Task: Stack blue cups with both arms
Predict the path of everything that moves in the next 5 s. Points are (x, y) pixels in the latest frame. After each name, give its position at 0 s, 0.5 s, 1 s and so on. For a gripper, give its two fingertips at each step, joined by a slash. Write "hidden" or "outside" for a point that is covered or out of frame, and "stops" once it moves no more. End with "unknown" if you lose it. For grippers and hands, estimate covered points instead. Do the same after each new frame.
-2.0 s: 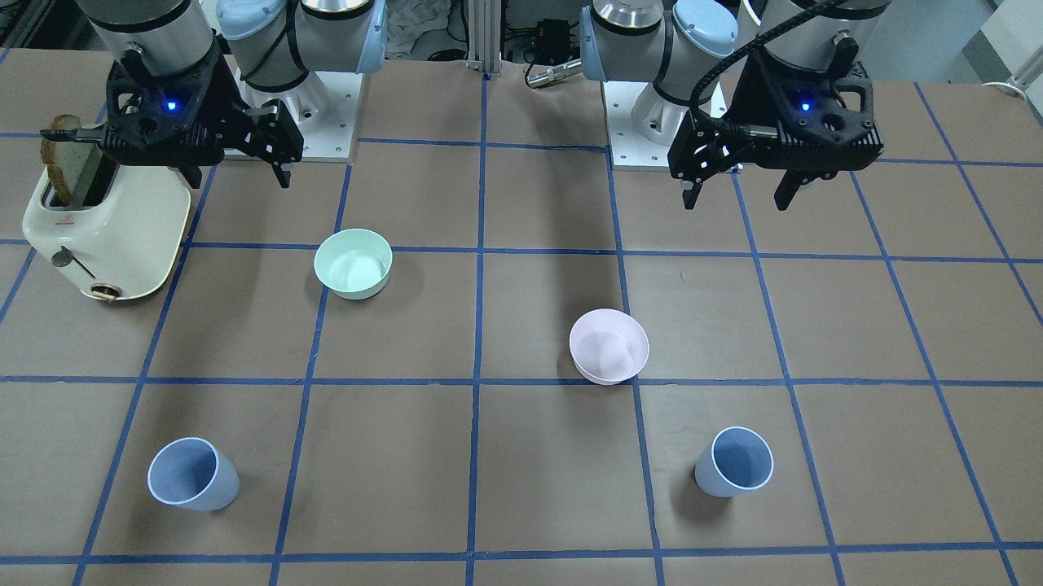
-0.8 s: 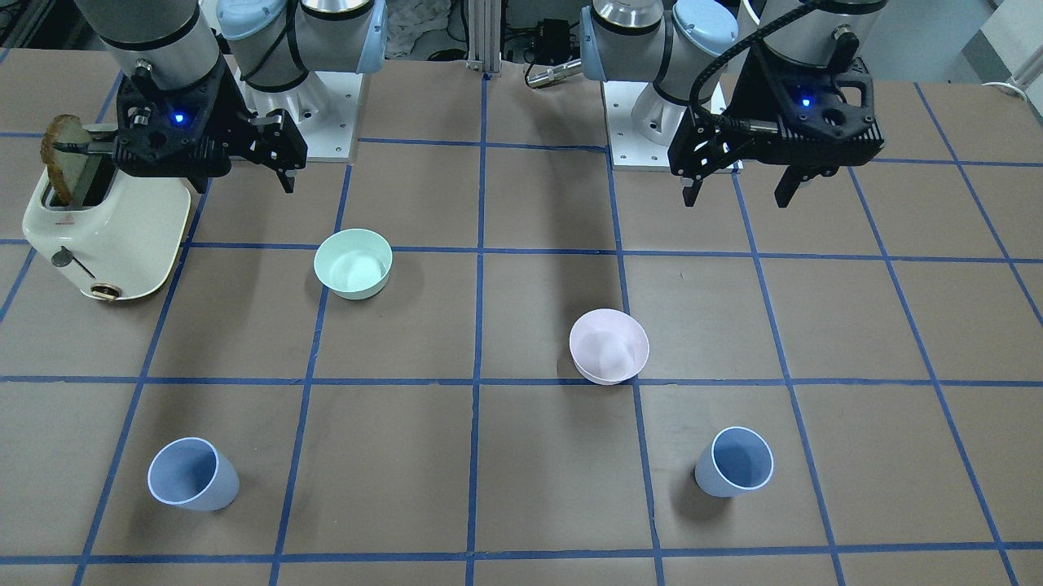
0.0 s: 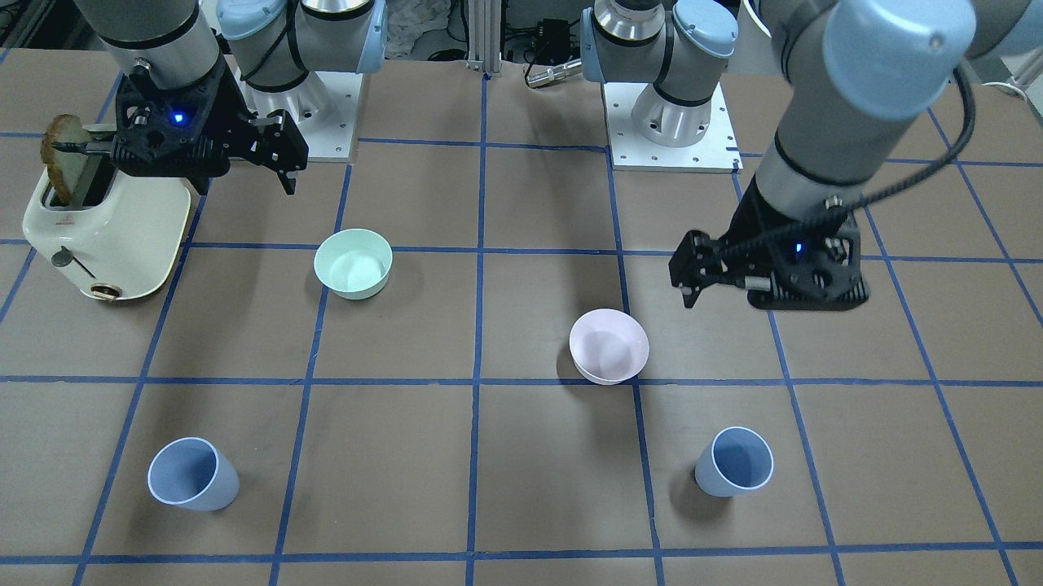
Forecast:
blue cup: (733, 462) (733, 462) (733, 462) (733, 462) (733, 462) hidden (484, 409) (480, 411) stops
robot's left gripper: (768, 302)/(689, 301) (744, 439)/(672, 435) (741, 475)/(674, 468) (716, 476)/(696, 474) (698, 471)/(694, 471) (593, 451)/(590, 451) (467, 411)/(463, 411) (442, 414)/(438, 414) (450, 419)/(446, 419) (498, 396)/(451, 401) (608, 286)/(524, 289)
robot's right gripper: (290, 191)/(211, 191) (289, 191)/(210, 191) (288, 195)/(207, 196) (282, 206)/(201, 210) (226, 270)/(143, 277) (162, 373)/(78, 376) (155, 420)/(71, 425) (152, 454)/(68, 459) (172, 471)/(94, 478) (188, 471)/(116, 478) (177, 472)/(142, 475)

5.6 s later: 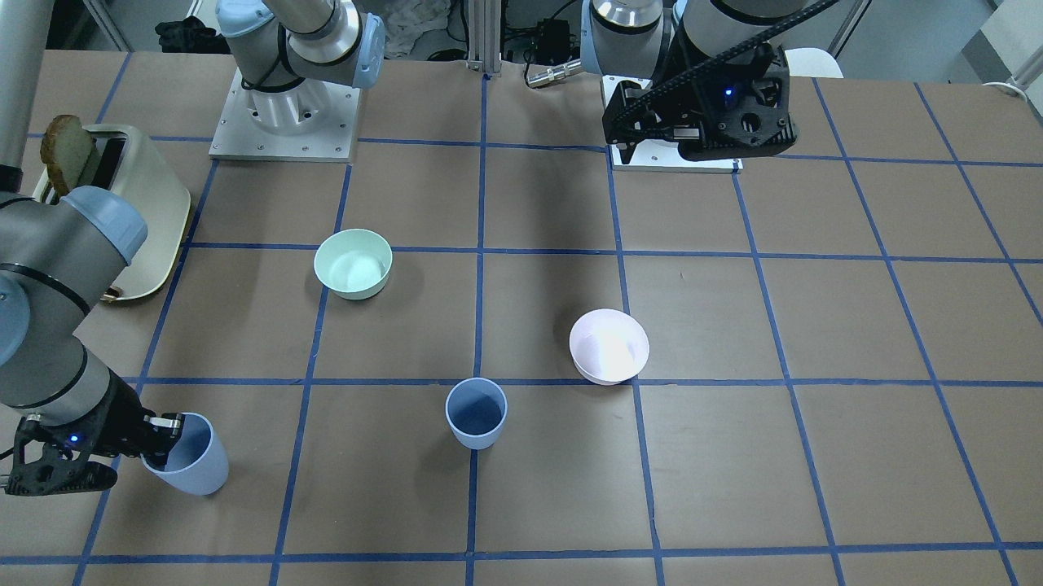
blue cup: (186, 454) (224, 431) (324, 396) (441, 363) (459, 370) (464, 374) (466, 378) (468, 383) (473, 392) stops
robot's left gripper: (705, 154)/(626, 160) (714, 176)/(638, 181) (756, 196)/(679, 203) (780, 195)/(703, 204) stops
robot's right gripper: (164, 458)/(159, 458) (176, 433)/(172, 433) (317, 399)/(313, 399) (417, 353)/(413, 353) (434, 364)/(430, 363) (439, 370)/(435, 370) (442, 374)/(438, 374) (445, 378)/(438, 377) (463, 382)/(418, 374) (435, 353)/(362, 341) (339, 273)/(256, 270)

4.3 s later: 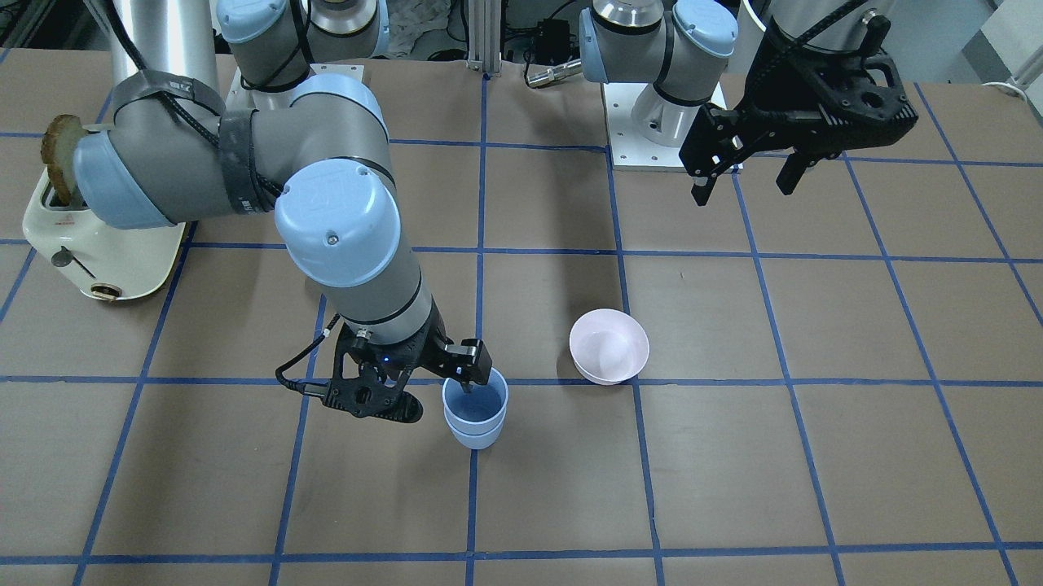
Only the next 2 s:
robot's right gripper: (457, 374)/(386, 361) (366, 296)/(285, 291) (306, 237)/(222, 235) (305, 205)/(225, 206) (300, 193)/(218, 193)

